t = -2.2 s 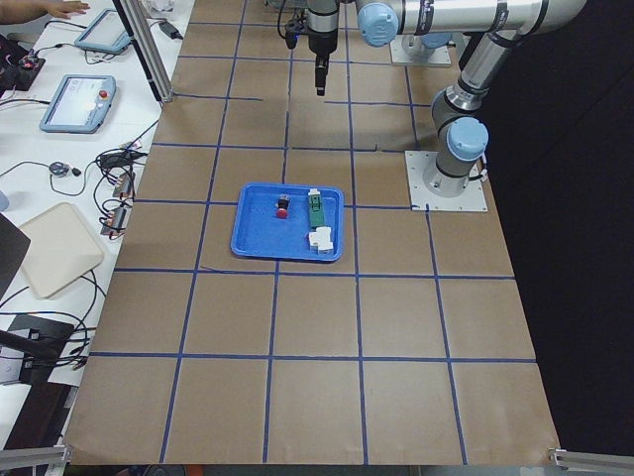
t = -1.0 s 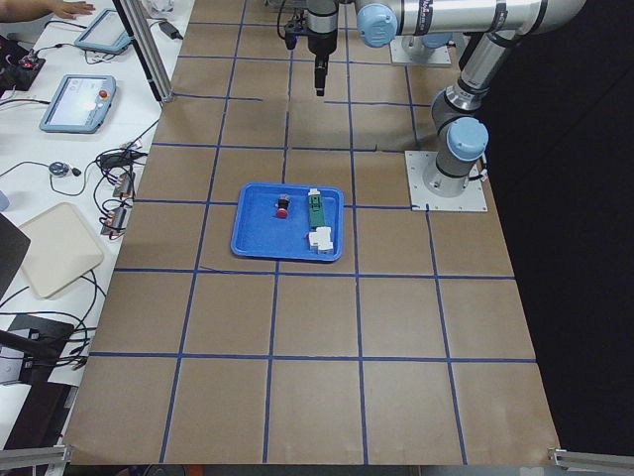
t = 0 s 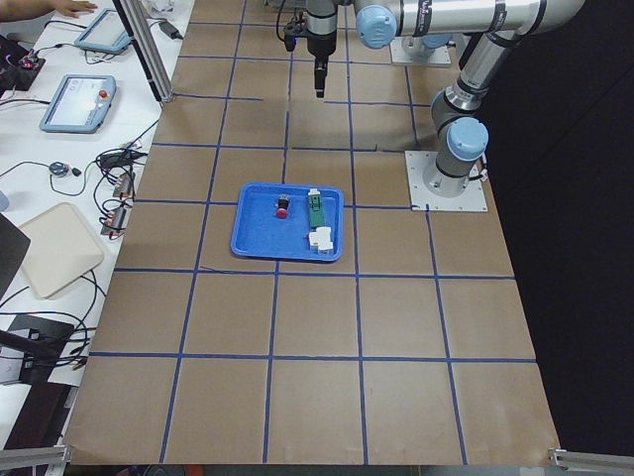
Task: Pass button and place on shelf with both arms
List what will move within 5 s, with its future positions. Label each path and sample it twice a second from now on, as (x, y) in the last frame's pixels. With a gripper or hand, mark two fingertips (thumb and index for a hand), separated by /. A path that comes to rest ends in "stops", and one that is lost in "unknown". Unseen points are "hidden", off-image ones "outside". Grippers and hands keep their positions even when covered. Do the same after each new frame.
human hand: (78, 17)/(94, 11) (77, 14)/(92, 10) (76, 12)/(90, 8) (75, 9)/(87, 7) (73, 9)/(84, 8) (70, 10)/(81, 8) stops
robot's left gripper: (321, 99)/(323, 80) (316, 121)/(311, 101) (305, 171)/(291, 149) (297, 205)/(274, 185) (281, 214)/(255, 200) (280, 215)/(253, 205) (290, 218)/(263, 214) (294, 217)/(267, 216) (296, 213)/(269, 212) stops

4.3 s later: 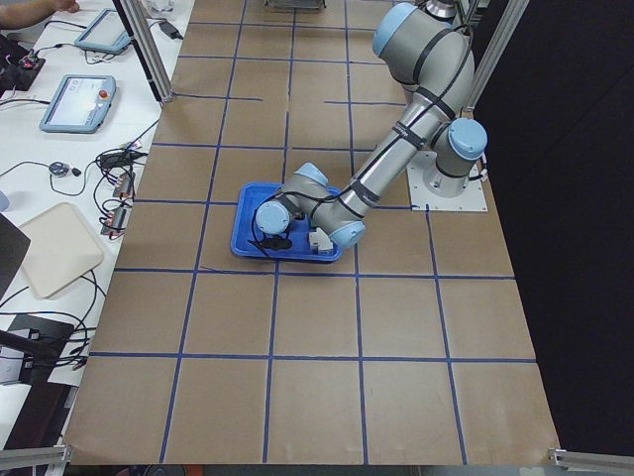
robot's left gripper: (296, 213)/(270, 213) (296, 215)/(272, 213) (289, 214)/(278, 213) (289, 213)/(277, 212) (283, 195)/(271, 193) (276, 141)/(264, 140) (283, 76)/(271, 77) (290, 43)/(279, 44) (300, 33)/(289, 34) (305, 24)/(294, 25) (310, 18)/(299, 19)
robot's right gripper: outside outside outside outside outside outside outside outside outside outside outside/(298, 0)

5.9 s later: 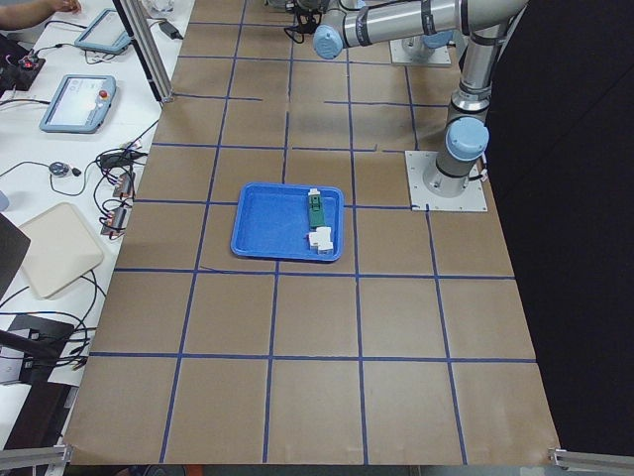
robot's left gripper: (312, 16)/(301, 17) (312, 14)/(301, 15) (312, 13)/(301, 13) (313, 11)/(302, 12) (316, 7)/(297, 10) (311, 13)/(286, 16) (292, 62)/(266, 58) (292, 105)/(268, 92) (299, 113)/(285, 95) (313, 99)/(302, 82) (315, 99)/(305, 81)
robot's right gripper: (321, 3)/(297, 4) (319, 4)/(297, 5) (311, 7)/(300, 6) (311, 6)/(300, 6) (311, 6)/(300, 5) (309, 4)/(299, 4) outside outside outside outside outside

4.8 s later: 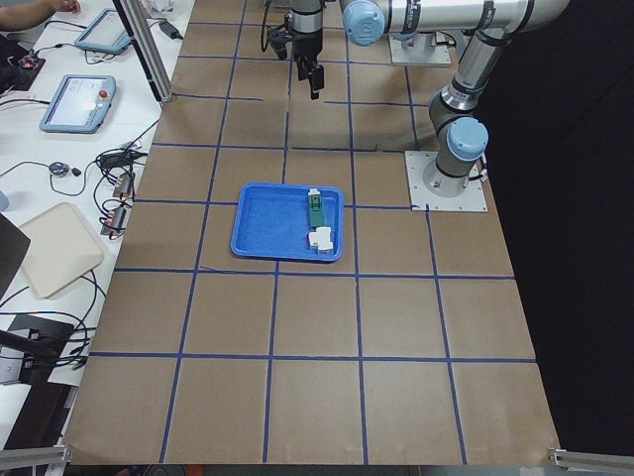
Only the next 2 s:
robot's left gripper: (315, 100)/(303, 83) (317, 98)/(311, 80) (321, 103)/(316, 85) (321, 103)/(318, 85) (323, 97)/(320, 77)

